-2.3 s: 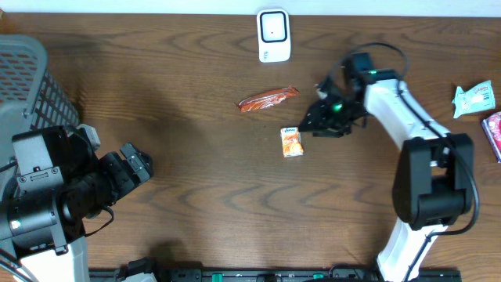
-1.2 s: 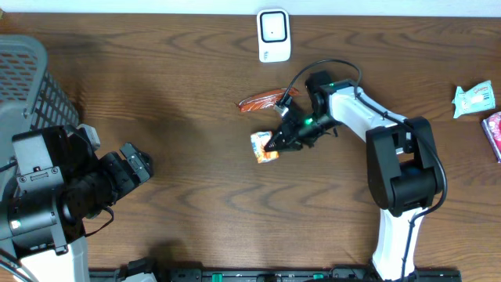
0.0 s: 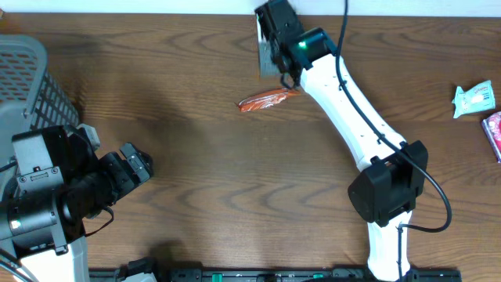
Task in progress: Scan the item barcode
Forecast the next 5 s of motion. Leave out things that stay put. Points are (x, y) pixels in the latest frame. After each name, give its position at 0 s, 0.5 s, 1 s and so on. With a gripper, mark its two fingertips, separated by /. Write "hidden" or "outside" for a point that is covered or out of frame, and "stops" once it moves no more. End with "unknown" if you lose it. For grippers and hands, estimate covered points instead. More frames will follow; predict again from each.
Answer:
red wrapped snack bar: (268, 99) (268, 99) (268, 99) (268, 99) (268, 99) (268, 99) (268, 99) (268, 99) (274, 100) (279, 102) (286, 106)
right gripper: (268, 43)/(276, 33) (267, 25)/(280, 21) (274, 23)/(288, 20) (384, 44)/(396, 38) (466, 71)/(471, 65) (441, 78)/(433, 72) (364, 66)/(352, 60) (258, 81)/(246, 74) (270, 85)/(259, 80) (281, 89)/(272, 86) (292, 98)/(284, 97)

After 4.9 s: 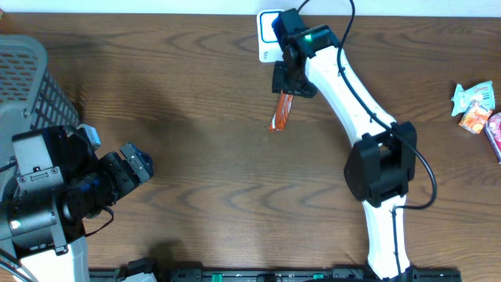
red wrapped snack bar: (284, 103) (292, 118) (300, 133) (300, 140) (299, 138) (295, 136) (291, 134) (288, 132) hidden hidden hidden
right gripper: (290, 92)/(283, 91) (297, 120)/(289, 120) (310, 137)/(295, 139) (318, 129)/(289, 132) (307, 126)/(287, 128) (298, 124)/(283, 124) (288, 122)/(279, 120) (283, 117)/(278, 115) (299, 102)/(291, 103) (289, 107)/(282, 112) (288, 100)/(281, 105)

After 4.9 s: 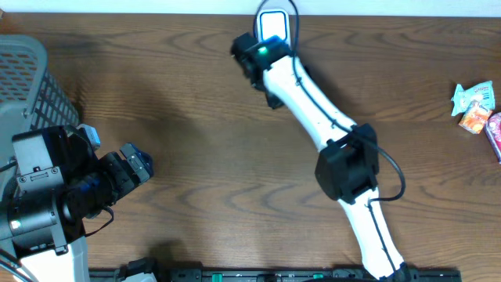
red wrapped snack bar: hidden (312, 117) (324, 121) (295, 119) (289, 126) (288, 130) (287, 130) (286, 130) (284, 131) (273, 121) (285, 128)
right gripper: (285, 98)/(277, 103) (302, 110)/(296, 116) (322, 117)/(316, 123) (290, 115)/(286, 114) (287, 120)/(283, 116) (323, 112)/(312, 104) (303, 115)/(288, 112) (295, 121)/(279, 122) (288, 126)/(277, 127) (270, 117)/(264, 115) (294, 123)/(288, 114)

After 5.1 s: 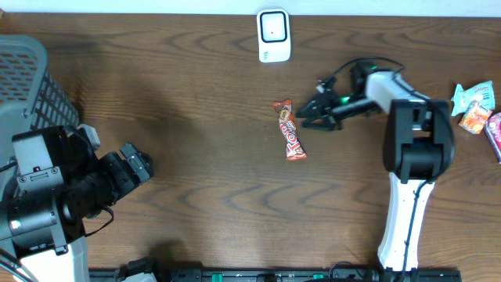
red wrapped snack bar: (289, 130) (289, 130) (286, 112) (281, 81) (276, 50) (298, 39) (386, 60) (470, 96) (487, 115) hidden hidden
right gripper: (301, 125)/(295, 115) (301, 128)/(287, 125) (295, 110)/(281, 109) (285, 80)/(275, 77) (275, 50)/(270, 44) (294, 38)/(291, 32) (380, 56)/(377, 50) (467, 86)/(462, 81) (490, 104)/(483, 100) (440, 125)/(441, 107) (378, 155)/(387, 124)

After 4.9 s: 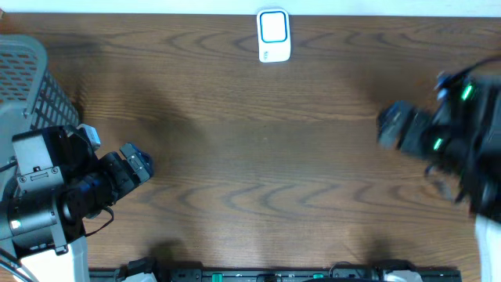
left gripper: (135, 153)/(150, 171) (135, 153)/(150, 171) (135, 153)/(150, 171) (135, 153)/(150, 171) (135, 153)/(150, 171) (135, 153)/(150, 171) (135, 153)/(150, 171) (135, 153)/(150, 171) (135, 153)/(150, 171) (132, 152)/(155, 167) (128, 150)/(164, 159)
right gripper: (385, 143)/(395, 110) (349, 207)/(355, 180) (338, 193)/(336, 168) (330, 170)/(352, 151) (338, 159)/(381, 146) (348, 159)/(394, 149) (347, 162)/(393, 152) stops

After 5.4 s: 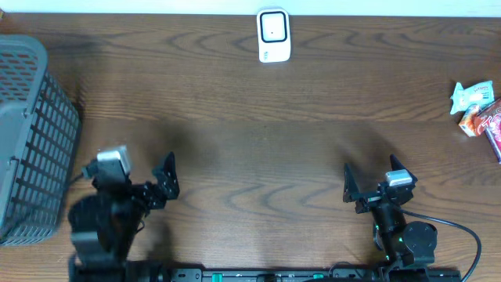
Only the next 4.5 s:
left gripper: (125, 149)/(171, 153) (128, 148)/(172, 152) (132, 151)/(176, 154) (134, 157)/(178, 158) (128, 159)/(172, 158) (124, 160)/(169, 158) (120, 161)/(165, 157) stops

